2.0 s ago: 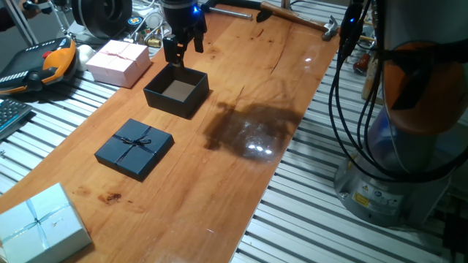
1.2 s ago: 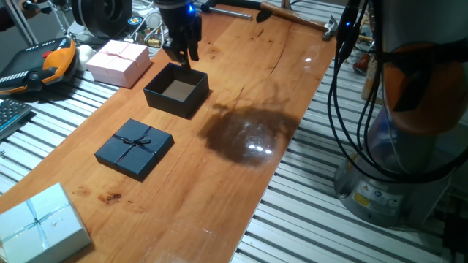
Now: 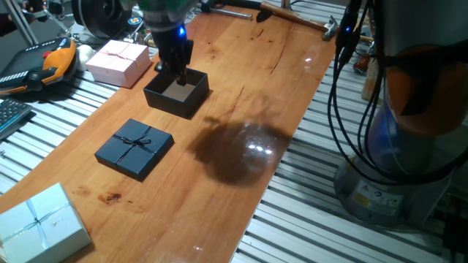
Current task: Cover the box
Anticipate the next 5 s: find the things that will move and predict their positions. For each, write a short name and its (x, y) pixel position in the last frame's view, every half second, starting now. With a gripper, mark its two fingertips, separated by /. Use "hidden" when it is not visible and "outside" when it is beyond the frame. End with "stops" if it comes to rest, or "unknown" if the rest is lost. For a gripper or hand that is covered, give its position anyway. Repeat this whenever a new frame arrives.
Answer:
gripper: (182, 83)/(182, 83) (176, 93)/(176, 93) (167, 104)/(167, 104) (165, 109)/(165, 109) (165, 109)/(165, 109) (165, 109)/(165, 109) (164, 109)/(164, 109) (153, 117)/(153, 117) (146, 126)/(146, 126) (143, 131)/(143, 131) (142, 134)/(142, 134)

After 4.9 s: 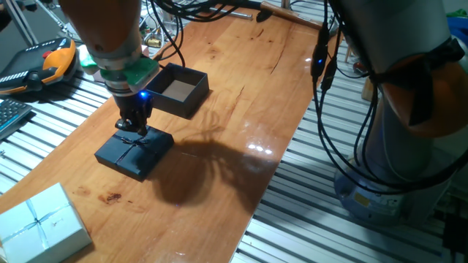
gripper: (142, 133)/(142, 133) (142, 134)/(142, 134) (142, 134)/(142, 134) (142, 134)/(142, 134) (138, 136)/(138, 136) (133, 141)/(139, 134) (131, 143)/(137, 136) stops

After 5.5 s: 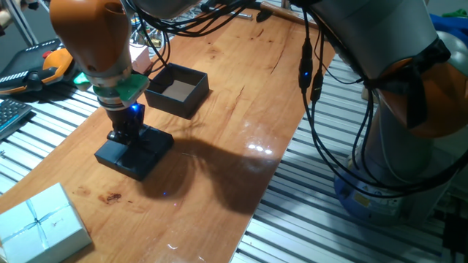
black gift box lid with ribbon: (135, 148) (135, 148) (135, 148) (135, 148) (135, 148) (135, 148) (135, 147) (135, 143) (135, 132) (137, 123) (144, 116)
gripper: (131, 145)/(136, 138) (132, 144)/(134, 142) (132, 144)/(134, 141) (130, 147)/(136, 140) (132, 145)/(134, 142) (132, 144)/(134, 142) (132, 141)/(134, 139) (131, 136)/(133, 133) (130, 125)/(132, 122) (135, 114)/(137, 112) (144, 108)/(146, 105)

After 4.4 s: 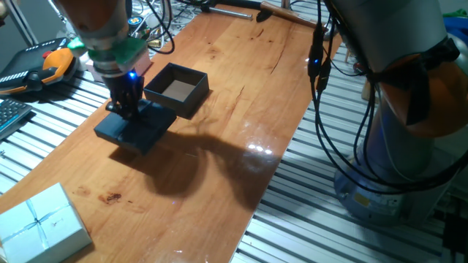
black gift box lid with ribbon: (135, 125) (143, 117) (146, 113) (147, 112) (149, 109) (152, 103) (157, 97) (163, 91) (170, 86) stops
gripper: (134, 116)/(136, 114) (143, 109)/(144, 106) (146, 107)/(148, 104) (146, 107)/(148, 105) (146, 107)/(148, 104) (149, 98)/(151, 95) (155, 88)/(157, 86) (162, 83)/(164, 81) (167, 80)/(169, 78) stops

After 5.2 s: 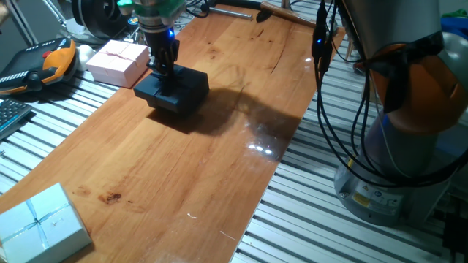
gripper: (168, 79)/(170, 77) (169, 79)/(170, 77) (169, 78)/(170, 76) (170, 74)/(171, 72) stops

